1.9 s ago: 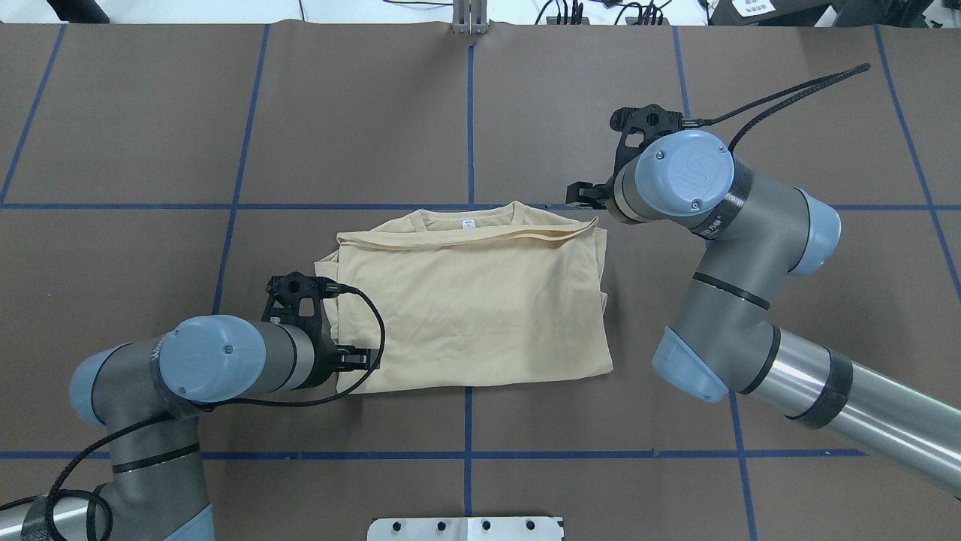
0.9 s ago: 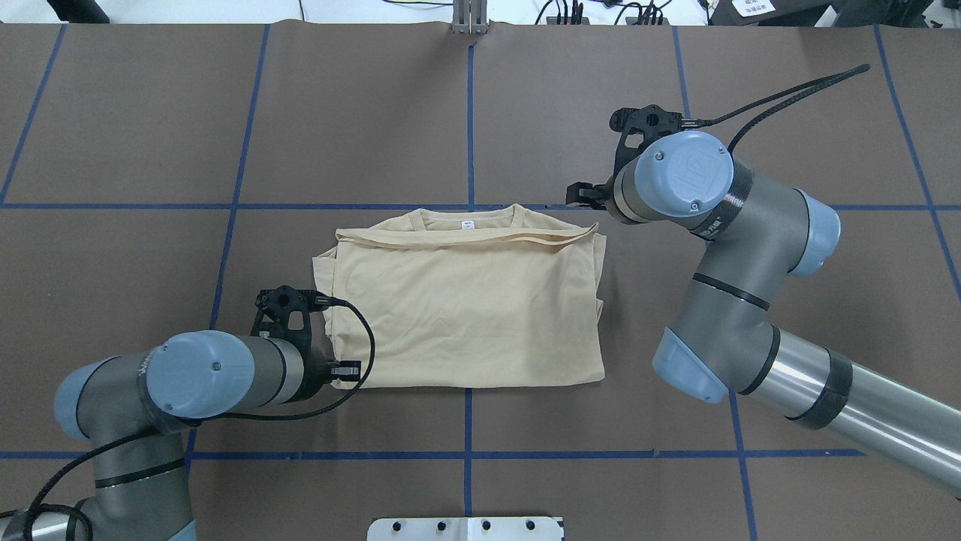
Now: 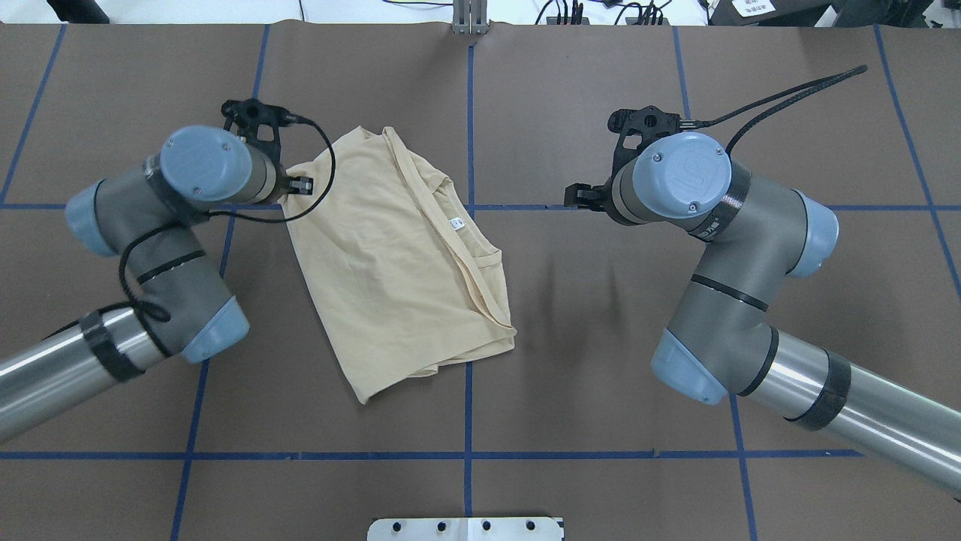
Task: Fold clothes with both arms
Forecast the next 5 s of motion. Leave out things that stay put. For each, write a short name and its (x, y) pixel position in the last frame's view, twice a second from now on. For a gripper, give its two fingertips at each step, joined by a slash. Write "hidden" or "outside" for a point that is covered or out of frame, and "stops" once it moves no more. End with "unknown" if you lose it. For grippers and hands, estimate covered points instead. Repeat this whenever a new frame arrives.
cream T-shirt: (396, 267) (370, 213) (366, 205) (363, 201) (362, 198) (362, 198) (362, 198) (362, 198) (362, 198) (371, 203) (409, 226)
robot's left gripper: (285, 190)/(286, 190) (330, 97)/(331, 97) (308, 67)/(324, 71) (262, 68)/(310, 86) (254, 73)/(304, 91) (249, 77)/(299, 95) stops
robot's right gripper: (581, 202)/(638, 207) (581, 202)/(638, 207) (575, 202)/(631, 208) (496, 198)/(549, 214) (436, 221)/(479, 240) (447, 240)/(464, 245) (439, 233)/(457, 238) (438, 233)/(455, 238) (439, 234)/(450, 238) (447, 237)/(447, 237) (515, 265)/(515, 265)

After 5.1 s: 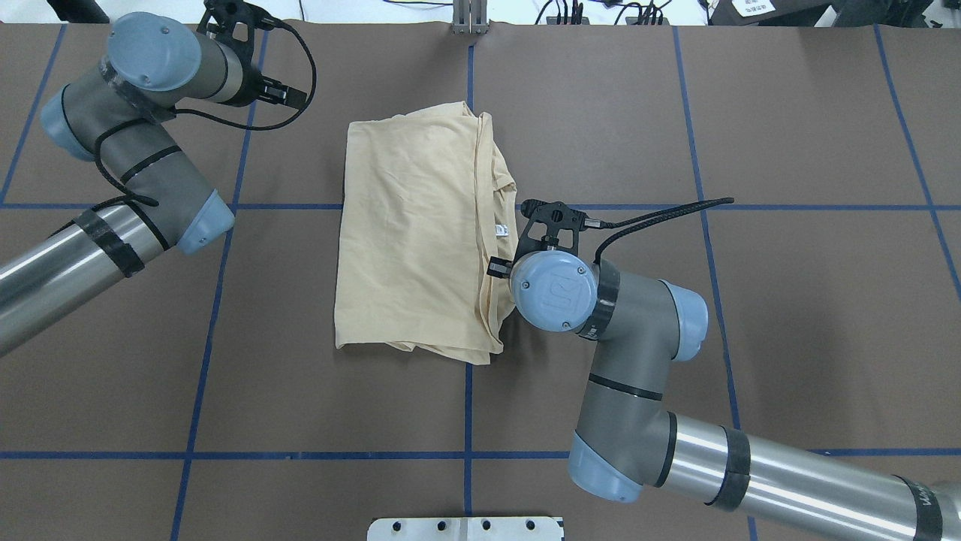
robot's left gripper: (247, 83)/(297, 101) (248, 83)/(298, 100) (246, 84)/(297, 101) (247, 84)/(297, 102) (247, 85)/(297, 102) (247, 85)/(298, 103) (256, 97)/(307, 111) (266, 210)/(317, 216) (299, 316)/(350, 316) (328, 338)/(359, 338) (339, 337)/(363, 338)
robot's right gripper: (524, 272)/(524, 273) (511, 282)/(533, 287) (469, 260)/(523, 270) (472, 269)/(525, 277) (516, 287)/(570, 288) (583, 282)/(640, 278) (541, 244)/(601, 246) (545, 250)/(604, 257) (547, 256)/(607, 263) stops

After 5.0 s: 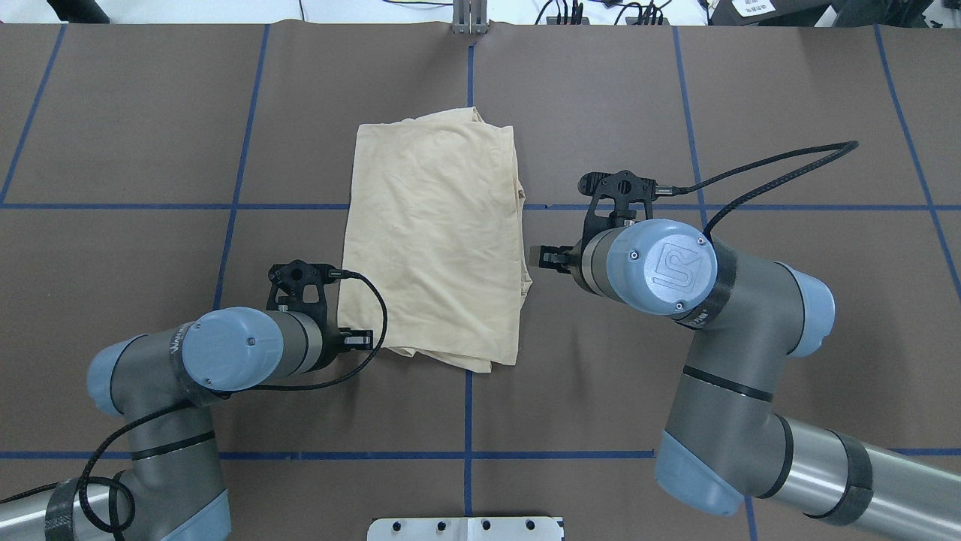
robot's right gripper: (547, 259)/(606, 265) (545, 260)/(605, 267) (528, 273)/(585, 285) (501, 271)/(545, 285) (501, 276)/(536, 287) (511, 282)/(520, 285) (510, 285)/(519, 287) (507, 285)/(520, 289) (506, 287)/(518, 291) (506, 290)/(518, 293) (512, 293)/(514, 294)

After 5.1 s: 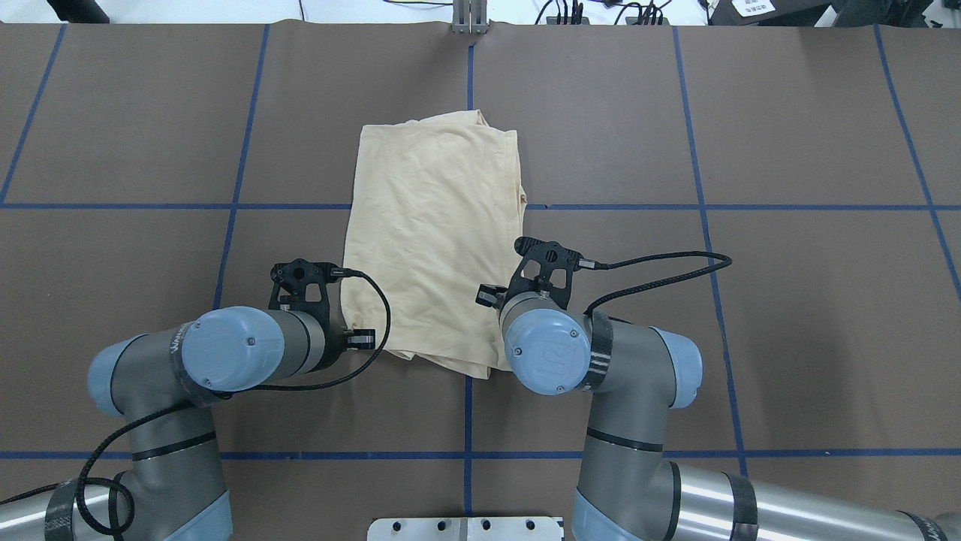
cream T-shirt: (435, 245) (459, 283) (461, 329) (461, 326) (459, 283) (458, 264) (458, 256) stops
robot's left gripper: (354, 337)/(355, 337) (373, 355)/(374, 355) (380, 422)/(381, 422) (374, 390)/(376, 390) (378, 307)/(380, 307) (374, 240)/(376, 240) (373, 226)/(374, 226) (348, 205)/(375, 207) (272, 152)/(325, 172) (257, 148)/(310, 169) (257, 148)/(310, 169)
robot's right gripper: (512, 294)/(514, 295) (524, 332)/(526, 333) (538, 364)/(540, 364) (543, 340)/(546, 340) (537, 288)/(540, 289) (531, 245)/(534, 245) (534, 227)/(537, 227) (523, 216)/(552, 221) (467, 222)/(525, 236) (422, 262)/(477, 278) (419, 273)/(469, 288)

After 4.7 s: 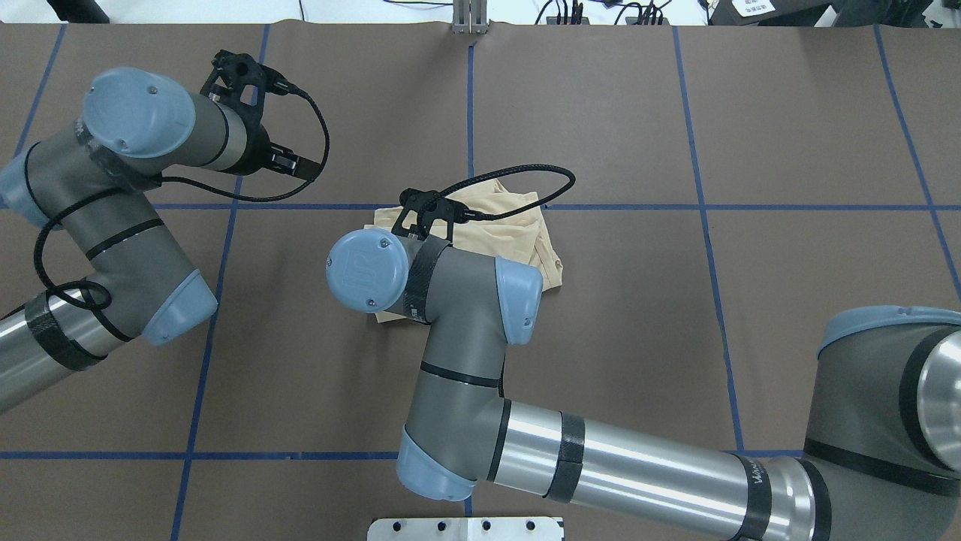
cream T-shirt: (463, 252) (463, 252) (463, 252) (463, 252) (463, 252) (463, 252) (463, 252) (463, 252) (463, 252) (471, 240) (480, 226)
robot's right gripper: (416, 268)/(469, 284) (422, 276)/(467, 289) (437, 275)/(458, 281) (452, 231)/(473, 236) (483, 148)/(502, 152) (444, 148)/(484, 157) (445, 223)/(485, 234) (460, 239)/(494, 247) (479, 225)/(500, 229) (518, 166)/(518, 166) (488, 124)/(512, 129)

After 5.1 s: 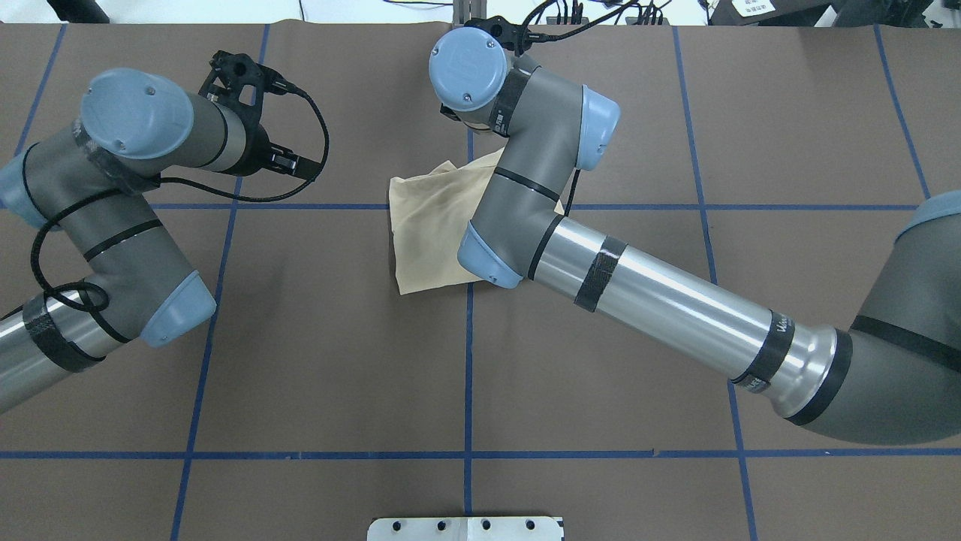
robot's left gripper: (257, 149)/(310, 169) (238, 156)/(293, 178) (112, 146)/(175, 177) outside outside outside outside outside outside stops
robot's right gripper: (480, 121)/(511, 127) (509, 116)/(567, 124) (703, 146)/(769, 139) outside outside outside outside stops

